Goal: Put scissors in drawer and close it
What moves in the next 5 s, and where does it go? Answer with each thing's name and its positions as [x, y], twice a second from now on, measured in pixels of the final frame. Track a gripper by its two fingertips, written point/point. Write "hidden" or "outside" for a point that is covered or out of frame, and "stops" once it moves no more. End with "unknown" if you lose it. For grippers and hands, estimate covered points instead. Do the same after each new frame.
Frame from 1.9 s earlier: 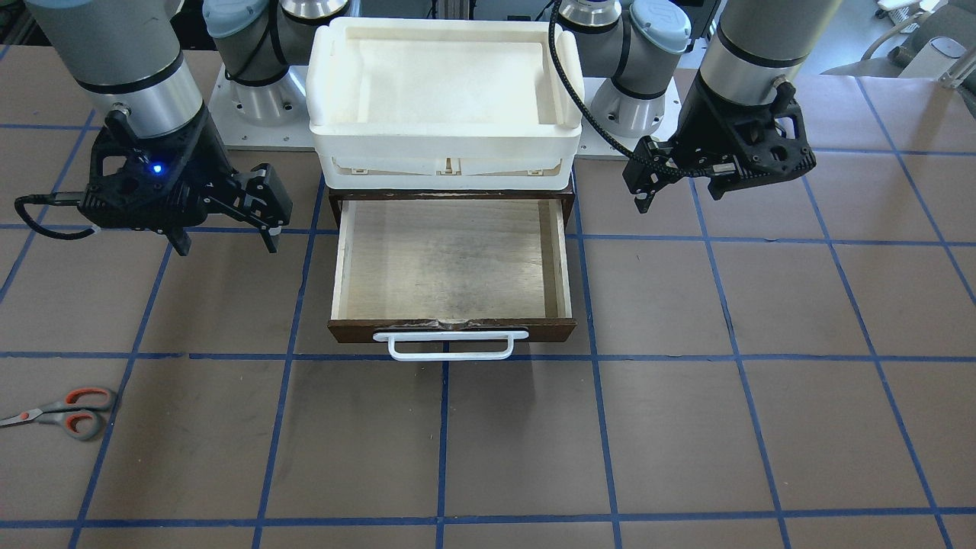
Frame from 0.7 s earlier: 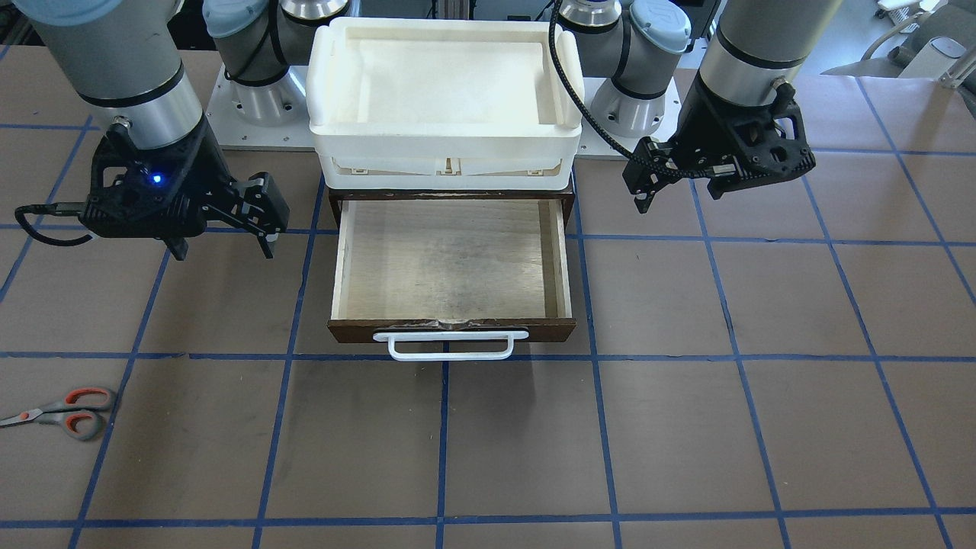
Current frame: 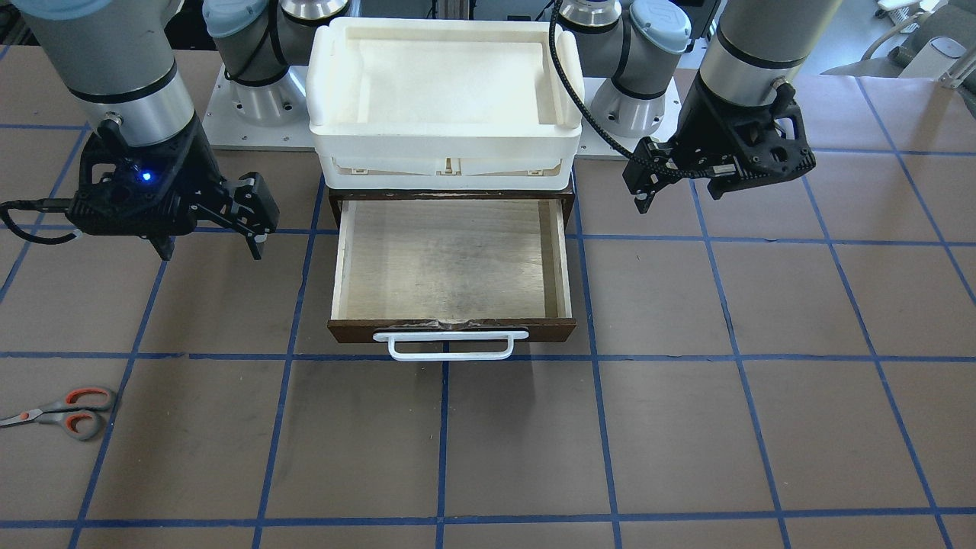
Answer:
robot's right gripper: [256, 259]/[173, 260] [255, 268]/[172, 268] [253, 283]/[171, 285] [176, 302]/[88, 322] [100, 317]/[23, 365] [59, 348]/[4, 409] [33, 377]/[1, 441] [22, 400]/[6, 461] [36, 402]/[25, 461] [42, 406]/[32, 464] [57, 400]/[48, 456]

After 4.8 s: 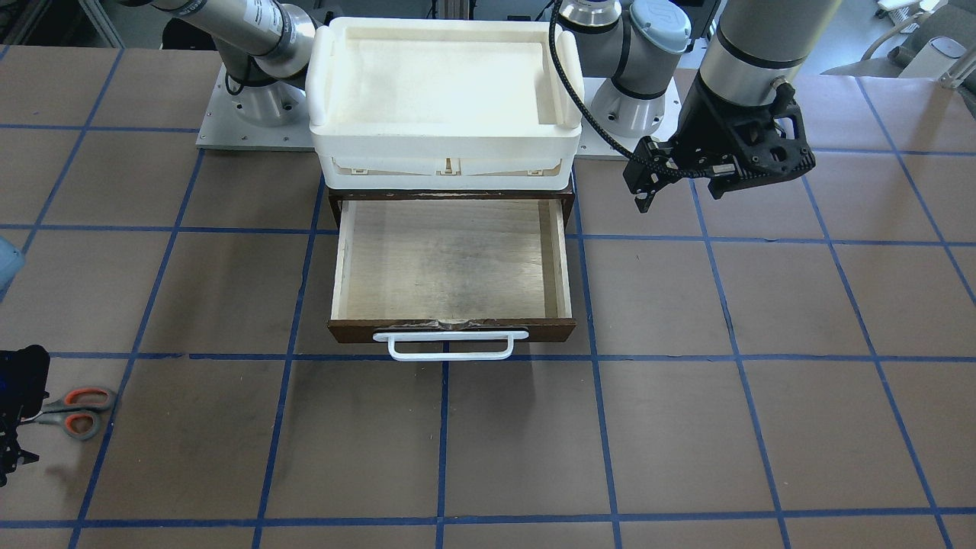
orange-and-grey scissors: [58, 413] [58, 413] [57, 414] [48, 418] [44, 419] [76, 396] [199, 361] [319, 323] [394, 287] [426, 278] [446, 278]
robot's right gripper: [53, 401]/[44, 459] [54, 399]/[46, 454] [54, 404]/[47, 449] [48, 422]/[45, 441] [34, 420]/[31, 440] [83, 391]/[82, 411] [206, 355]/[207, 376] [320, 314]/[322, 335] [396, 274]/[398, 293] [430, 266]/[433, 284] [442, 268]/[445, 286]

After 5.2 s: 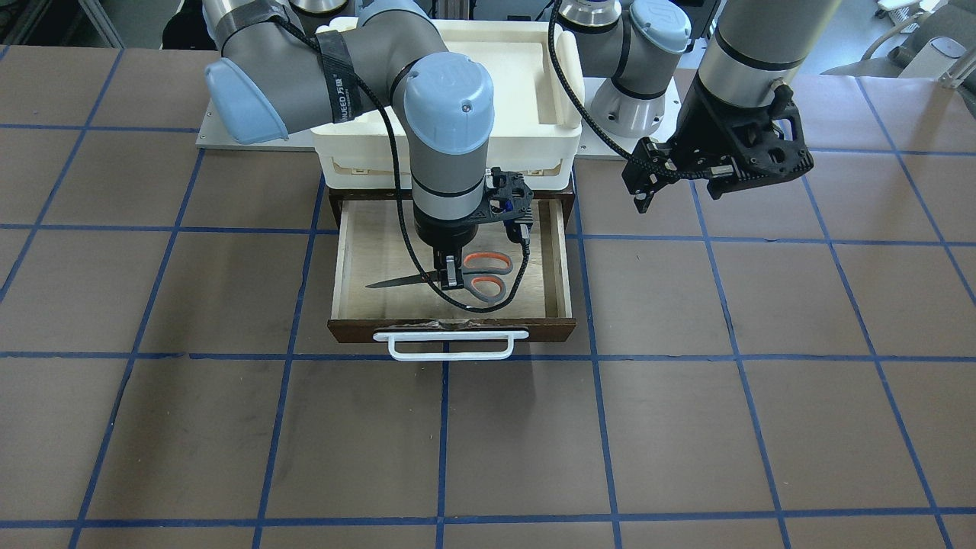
robot's left gripper: [709, 194]/[642, 208] [709, 194]/[642, 208] [710, 194]/[643, 208] [710, 194]/[643, 208] [709, 194]/[642, 208] [702, 199]/[638, 215] [685, 254]/[618, 268] [630, 332]/[558, 341] [582, 382]/[513, 384] [542, 414]/[476, 411] [518, 397]/[455, 394]
robot's right gripper: [445, 268]/[447, 286] [450, 262]/[453, 294] [440, 254]/[425, 308] [376, 270]/[315, 310] [310, 290]/[232, 298] [232, 296]/[149, 294] [222, 289]/[138, 285] [227, 283]/[143, 280] [229, 281]/[145, 278] [250, 267]/[167, 267] [260, 261]/[176, 265]

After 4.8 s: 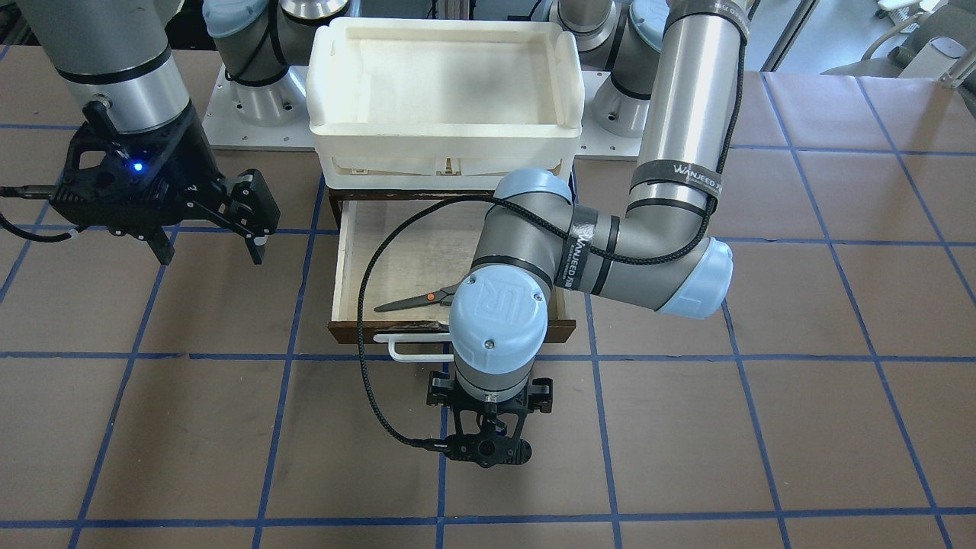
orange-and-grey scissors: [456, 294] [456, 289] [456, 285] [458, 280] [459, 275] [459, 267] hidden hidden hidden hidden hidden
wooden drawer with white handle: [451, 273] [451, 268] [451, 263] [454, 257] [454, 250] [455, 243] [455, 231] [454, 223] [453, 215] [453, 209] [452, 206]
robot's left gripper: [524, 408]/[460, 404] [516, 384]/[454, 380] [518, 367]/[456, 363] [523, 352]/[461, 349] [525, 345]/[463, 342] [528, 331]/[467, 327] [534, 309]/[473, 306] [538, 290]/[478, 289] [540, 265]/[480, 266] [541, 253]/[482, 255] [541, 244]/[483, 246]
robot's right gripper: [260, 262]/[177, 264] [258, 263]/[173, 268] [253, 263]/[167, 267] [250, 265]/[165, 268] [248, 265]/[163, 268] [245, 263]/[160, 266] [262, 242]/[181, 248] stops

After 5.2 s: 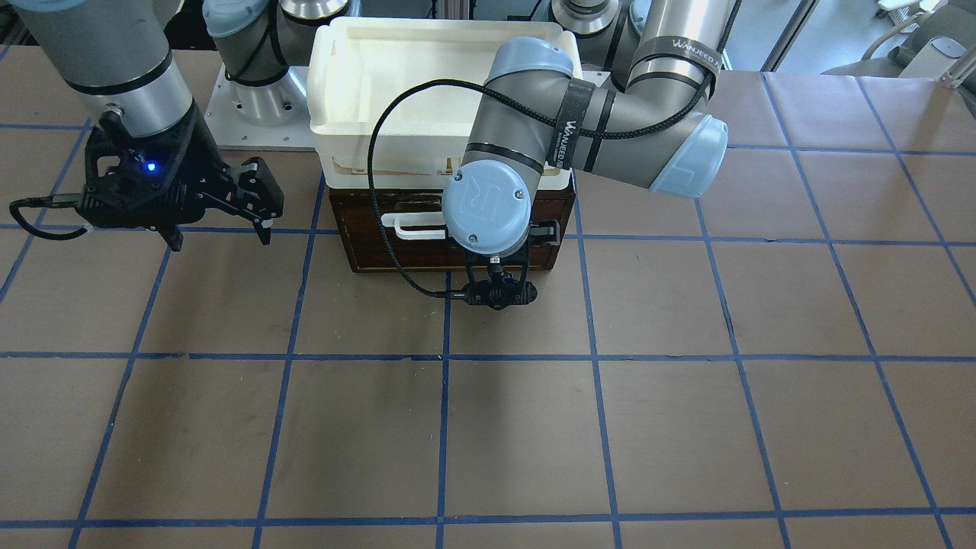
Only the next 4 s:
robot's left gripper: [538, 239]/[480, 242] [537, 232]/[479, 235] [547, 236]/[487, 239] [600, 237]/[529, 244] [672, 186]/[597, 200] [705, 150]/[634, 167] [714, 151]/[642, 160] [714, 162]/[641, 167] [724, 161]/[650, 167]

